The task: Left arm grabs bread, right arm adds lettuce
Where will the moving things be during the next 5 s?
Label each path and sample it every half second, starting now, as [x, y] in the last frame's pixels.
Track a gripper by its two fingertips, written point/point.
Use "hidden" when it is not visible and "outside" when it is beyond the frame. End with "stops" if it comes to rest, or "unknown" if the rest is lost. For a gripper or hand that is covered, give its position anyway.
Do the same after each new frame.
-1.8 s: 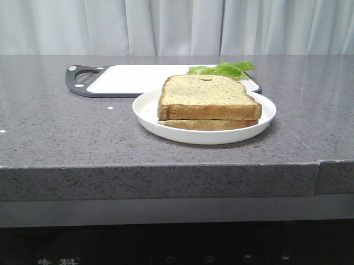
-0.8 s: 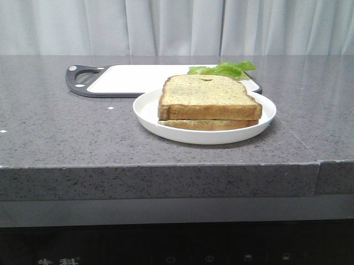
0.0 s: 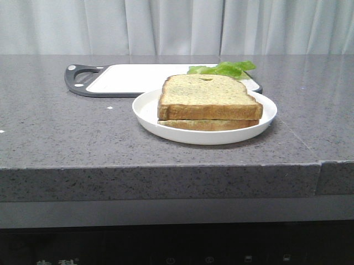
bread slice: [209, 97] [209, 97] [209, 97] [209, 97] [209, 97] [210, 97] [201, 87] [153, 42] [78, 0] [13, 0] [3, 0]
bread slice: [207, 109] [207, 109] [207, 109] [207, 109] [207, 109] [209, 110] [205, 110] [197, 109] stops
left gripper: outside outside outside [136, 73]/[192, 73] [153, 88]/[206, 88] [168, 96]/[198, 94] [168, 77]/[177, 73] [161, 54]/[169, 49] outside outside outside
right gripper: outside outside outside outside outside outside outside outside outside [256, 43]/[288, 31] [232, 62]/[253, 52]

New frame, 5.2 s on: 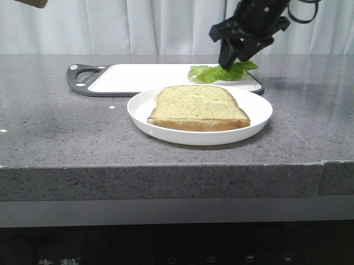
bread slice: [2, 0] [1, 0] [3, 0] [4, 0] [5, 0] [4, 0] [27, 0] [129, 3] [200, 27] [203, 79] [202, 82]
green lettuce leaf: [222, 72] [219, 73] [219, 33] [213, 18] [192, 82] [190, 97] [190, 97] [190, 97] [190, 98] [189, 101] [189, 101]
left gripper: outside outside outside outside outside outside outside outside [157, 17]/[164, 15] [157, 65]/[172, 51] [138, 47]/[175, 16]
right gripper: [225, 70]/[241, 61] [228, 75]/[234, 73] outside outside [208, 78]/[215, 81] [205, 70]/[215, 72] [219, 15]/[237, 11] outside outside outside outside

